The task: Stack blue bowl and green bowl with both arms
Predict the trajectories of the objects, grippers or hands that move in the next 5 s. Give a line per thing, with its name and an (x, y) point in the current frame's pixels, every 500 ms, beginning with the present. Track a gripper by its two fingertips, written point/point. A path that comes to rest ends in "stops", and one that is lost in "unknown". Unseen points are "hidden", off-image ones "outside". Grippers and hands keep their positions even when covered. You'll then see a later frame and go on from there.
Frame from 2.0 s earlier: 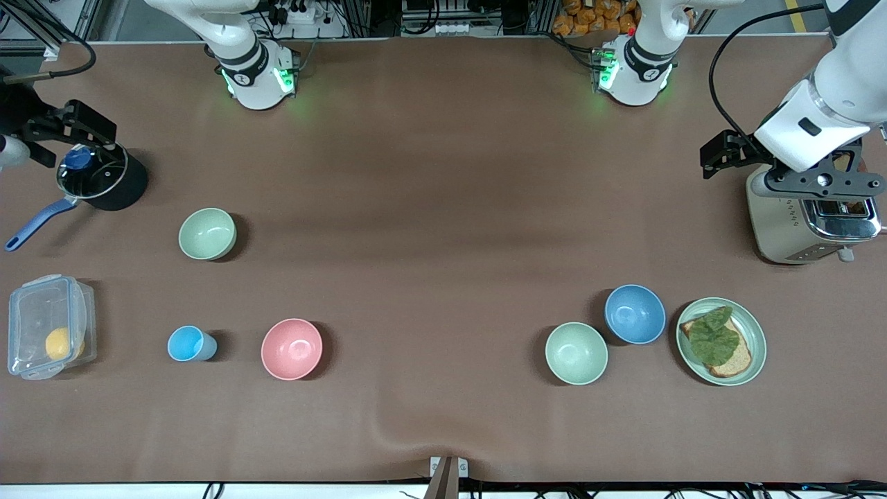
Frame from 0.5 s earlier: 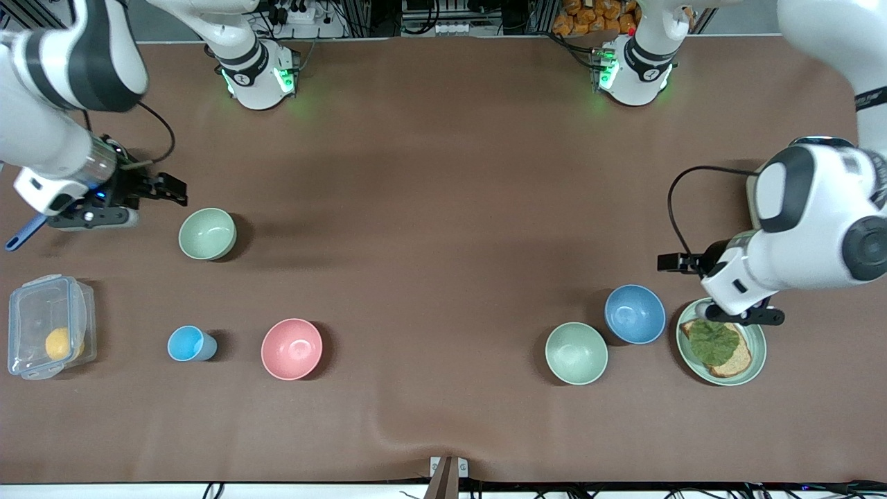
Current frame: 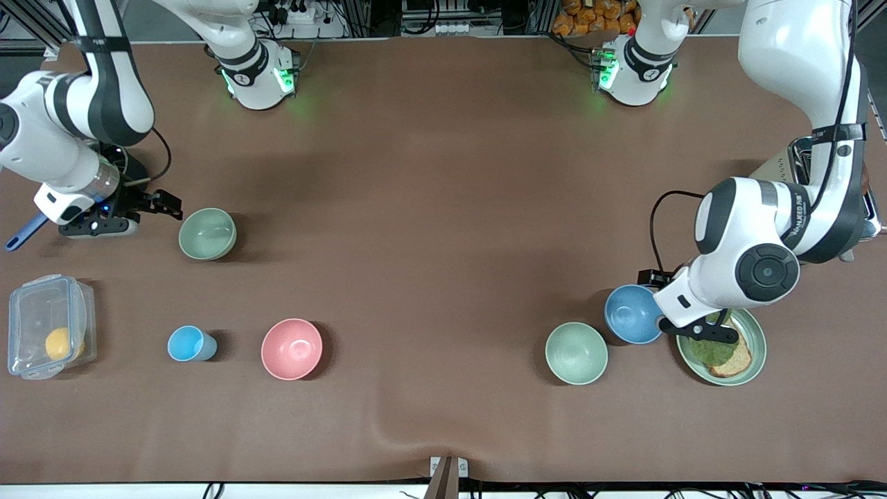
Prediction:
green bowl: (208, 234) (208, 234) (208, 234) (208, 242) (235, 239) (299, 236) (367, 226) (409, 218) (416, 217) stops
blue bowl: (635, 313) (635, 313) (635, 313) (634, 313) (630, 314) (629, 316) (587, 288) (568, 279) (570, 282) (545, 279) (524, 281)
robot's left gripper: (647, 283)/(692, 290) (625, 299)/(665, 304) (632, 308)/(672, 312) (634, 315)/(670, 316) (644, 320)/(653, 321) (656, 320)/(659, 320) (601, 286)/(603, 286) (587, 277)/(589, 277) (596, 279)/(599, 279) (564, 269)/(566, 267) (533, 263)/(535, 261)
robot's right gripper: (140, 220)/(179, 217) (148, 240)/(181, 238) (165, 248)/(187, 247) (182, 248)/(184, 248) (208, 240)/(210, 240) (279, 231)/(280, 231) (348, 217)/(350, 218) (389, 212)/(390, 212) (396, 208)/(398, 209) (392, 203)/(410, 212) (374, 208)/(399, 229)

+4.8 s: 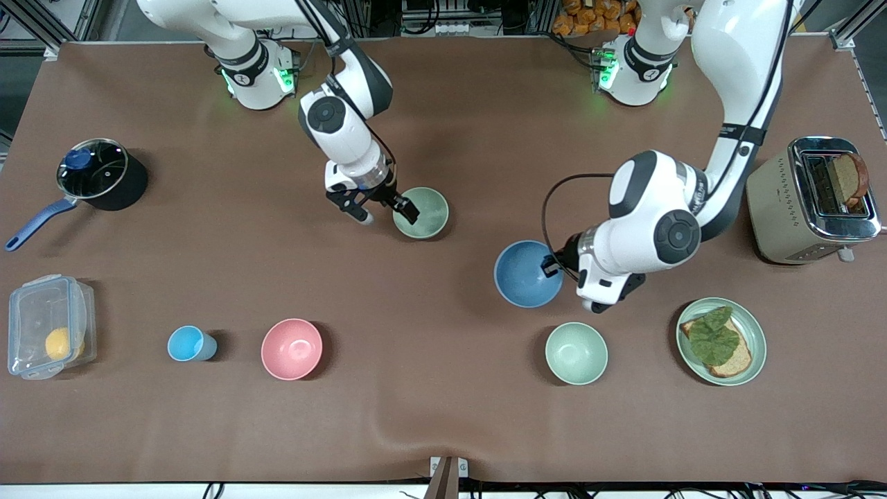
blue bowl: (528, 273) (518, 291) (467, 268) (452, 249) (437, 230) (421, 211) stops
robot's left gripper: (546, 261)/(548, 259) (535, 277)/(537, 276) (485, 257)/(487, 256) (449, 218)/(451, 217) (442, 205)/(444, 204) (440, 204)/(442, 203) (428, 206)/(447, 198) (431, 226)/(464, 210) (544, 295)/(577, 268) (637, 287)/(678, 262) (673, 234)/(723, 218)
robot's right gripper: (387, 205)/(412, 221) (358, 213)/(377, 240) (371, 215)/(383, 245) (384, 212)/(393, 243) (385, 212)/(394, 243) (386, 212)/(396, 242) (387, 212)/(396, 243) (385, 215)/(394, 245) (337, 219)/(352, 248) (249, 203)/(273, 232) (181, 192)/(214, 216)

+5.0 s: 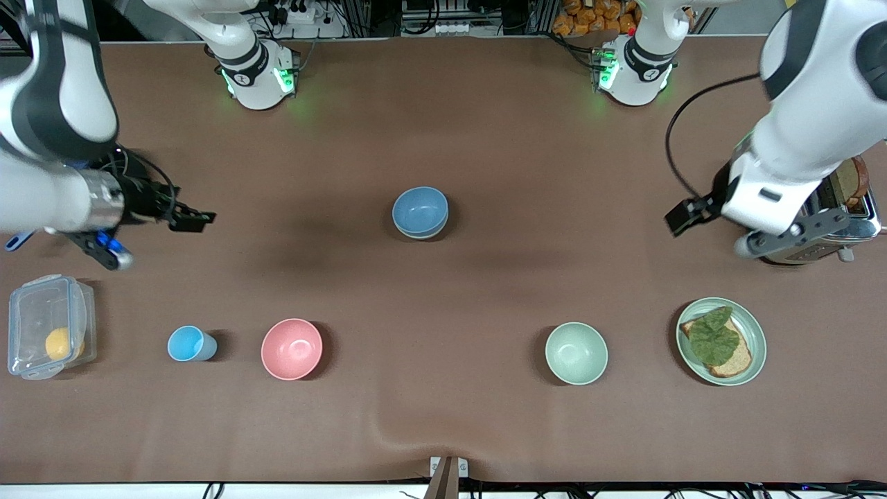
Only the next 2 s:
robot's left gripper: (673, 234)/(723, 218) (725, 178)/(782, 171) (728, 171)/(785, 167) stops
robot's right gripper: (181, 192)/(214, 216) (120, 166)/(165, 181) (105, 180)/(156, 182) stops

